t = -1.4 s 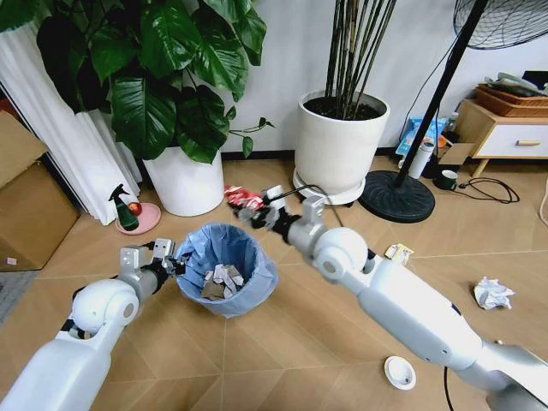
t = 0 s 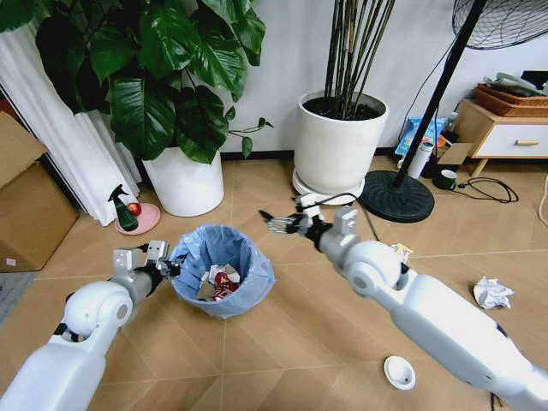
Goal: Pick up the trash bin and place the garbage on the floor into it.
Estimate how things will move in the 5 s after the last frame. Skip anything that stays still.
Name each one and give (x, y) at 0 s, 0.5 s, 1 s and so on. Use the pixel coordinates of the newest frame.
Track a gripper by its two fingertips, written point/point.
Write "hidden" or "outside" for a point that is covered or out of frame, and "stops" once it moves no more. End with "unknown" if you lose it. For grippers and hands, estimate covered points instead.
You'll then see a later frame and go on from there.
trash bin with blue liner: (223, 271) (224, 271) (225, 272) (227, 272) (228, 273) (229, 274) (229, 274) (229, 274) (230, 275) (230, 278) (231, 279)
red wrapper: (225, 286) (226, 287) (228, 288) (229, 289) (230, 290) (230, 290) (231, 290) (231, 290) (232, 292) stops
white cup lid: (400, 372) (400, 372) (400, 372) (400, 372) (400, 372) (398, 369) (396, 364) (396, 363) (394, 345) (371, 278) (326, 227)
robot's right gripper: (293, 199)/(266, 210) (365, 231)/(335, 238) (410, 297)/(381, 305) (435, 348)/(406, 355) (428, 355)/(402, 361) (418, 360)/(401, 363) (406, 363)/(400, 364) (403, 364)/(403, 364) (400, 340)/(400, 340) (383, 278)/(383, 278) (330, 212)/(330, 213)

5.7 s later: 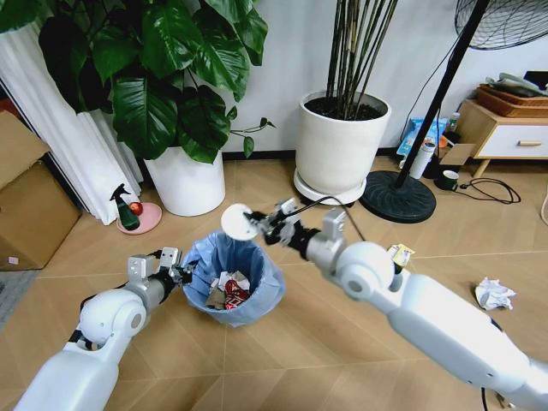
white cup lid: (240, 222) (229, 245) (224, 258) (221, 265) (218, 267) stops
black snack wrapper: (508, 373) (508, 373) hidden hidden hidden (508, 373) (505, 367) (495, 351) (486, 342) hidden hidden
blue and white paper cup: hidden hidden hidden hidden hidden (432, 328) (430, 323) (423, 310) (415, 301) (407, 299) (398, 298)
crumpled white paper: (493, 294) (493, 294) (493, 294) (493, 294) (493, 294) (493, 294) (491, 290) (484, 279) (475, 271) (466, 270) (457, 269)
robot's right gripper: (243, 218)/(243, 218) (234, 243)/(231, 246) (245, 234)/(227, 247) (296, 214)/(268, 227) (371, 229)/(340, 235) (403, 251)/(370, 255) (405, 260)/(372, 265) (404, 264)/(371, 269) (406, 267)/(373, 270) stops

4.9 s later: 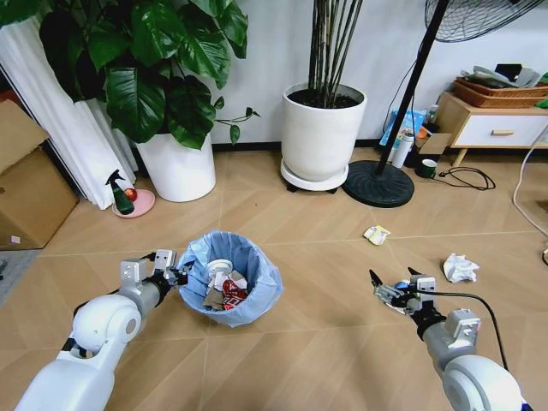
black snack wrapper: hidden hidden (416, 339) (401, 339) (377, 340) (377, 340) (377, 340) (377, 340) (378, 333) (381, 315) (384, 297)
blue and white paper cup: (401, 297) (383, 299) (363, 299) (341, 300) (319, 301) stops
crumpled white paper: (460, 269) (443, 269) (425, 270) (405, 270) (384, 271) stops
robot's right gripper: (406, 269)/(373, 272) (406, 270)/(373, 273) (407, 271)/(374, 273) (409, 272)/(376, 275) (414, 277)/(381, 278) (417, 317)/(386, 313) (402, 328)/(375, 325) (391, 333)/(365, 330) (384, 334)/(364, 330) (379, 333)/(372, 332) (379, 308)/(379, 308)

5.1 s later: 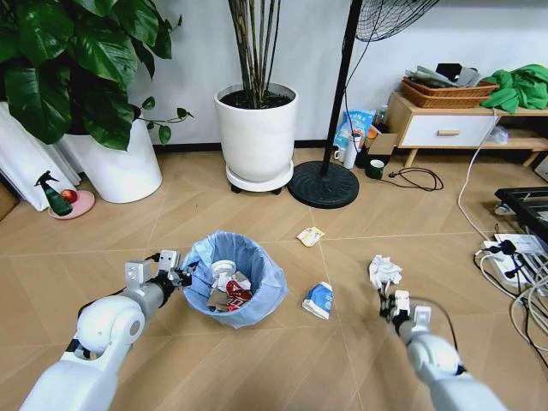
trash bin with blue liner: (235, 279) (239, 273) (244, 267) (244, 260) (243, 252) (239, 249) (233, 250) (235, 252) (236, 254) stops
red wrapper: (238, 295) (241, 289) (245, 283) (246, 275) (246, 268) (241, 265) (233, 266) (235, 268) (236, 271) stops
white cup lid: (223, 271) (228, 265) (233, 260) (234, 253) (234, 246) (230, 244) (223, 246) (224, 248) (226, 249) stops
black snack wrapper: (384, 294) (326, 239) (268, 185) (253, 214) (237, 243) (223, 258) (208, 265) (209, 267) (210, 269) stops
robot's left gripper: (197, 264)/(197, 264) (198, 262)/(198, 262) (208, 251)/(208, 251) (209, 236)/(209, 236) (210, 234)/(210, 234) (207, 235)/(207, 235) (197, 236)/(197, 236) (198, 238)/(198, 238) (199, 240)/(200, 240) (202, 239)/(202, 239) (204, 240)/(204, 240)
robot's right gripper: (381, 295)/(381, 295) (338, 214)/(337, 214) (263, 190)/(263, 190) (232, 218)/(231, 218) (235, 216)/(222, 223) (267, 196)/(239, 209) (346, 207)/(319, 214) (351, 266)/(327, 271) (327, 284)/(303, 287) (326, 294)/(303, 296) (322, 297)/(308, 298)

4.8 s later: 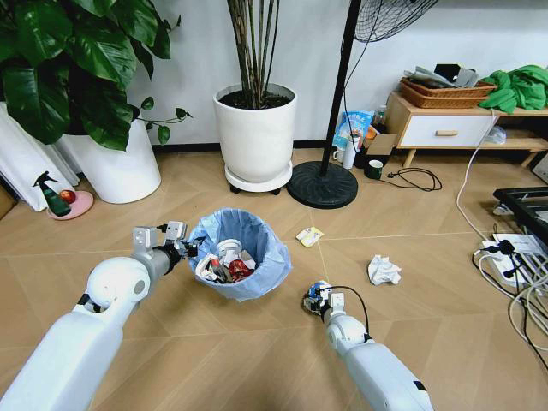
black snack wrapper: (213, 269) (214, 270) (213, 272) (215, 276) (219, 272) (223, 266) (223, 263) (220, 263) (215, 267) (213, 271) (212, 274)
blue and white paper cup: (318, 297) (318, 295) (325, 265) (315, 204) (265, 198) (247, 220) (245, 245) (247, 261) (242, 265) (241, 269) (241, 272)
robot's left gripper: (203, 239)/(203, 239) (204, 240)/(204, 240) (204, 242)/(204, 242) (205, 246)/(206, 246) (210, 243)/(210, 243) (214, 238)/(214, 238) (216, 237)/(216, 237) (214, 235)/(214, 235) (209, 240)/(209, 240) (205, 245)/(205, 245) (206, 246)/(206, 246)
robot's right gripper: (323, 295)/(306, 297) (320, 296)/(312, 297) (324, 265)/(323, 265) (314, 200)/(314, 200) (258, 202)/(257, 202) (243, 222)/(241, 223) (253, 226)/(235, 234) (259, 218)/(232, 232) (330, 192)/(300, 198) (394, 217)/(361, 219) (408, 238)/(373, 239)

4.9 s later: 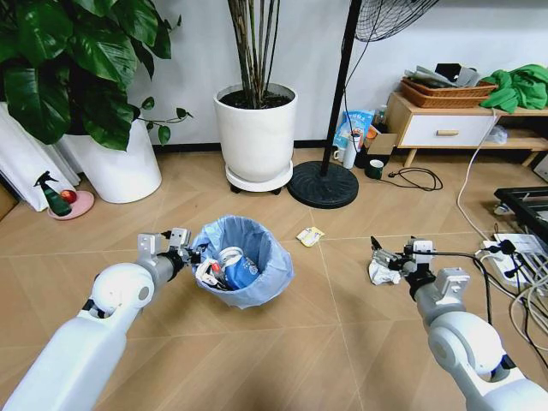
crumpled white paper: (384, 271) (390, 283) (397, 301) (407, 325) (414, 344) (417, 348) (417, 348) (417, 348) (417, 349) (418, 350) (416, 340)
robot's right gripper: (409, 237)/(374, 238) (401, 240)/(367, 241) (398, 241)/(364, 242) (398, 243)/(364, 244) (399, 249)/(366, 250) (416, 265)/(385, 266) (438, 311)/(408, 312) (438, 337)/(409, 336) (432, 346)/(404, 345) (420, 347)/(406, 346) (415, 346)/(415, 346)

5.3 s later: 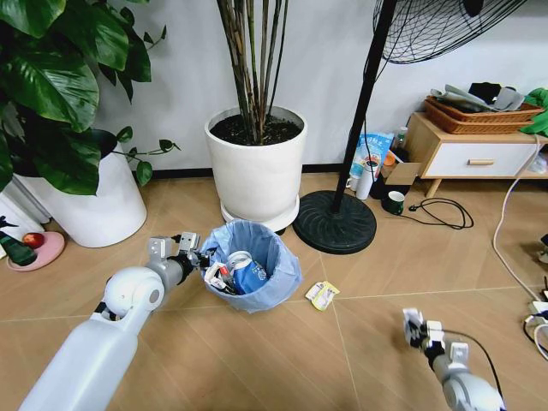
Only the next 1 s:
crumpled white paper: (414, 326) (371, 259) (337, 205)
robot's right gripper: (409, 320)/(409, 320) (381, 237)/(381, 237) (318, 195)/(318, 196)

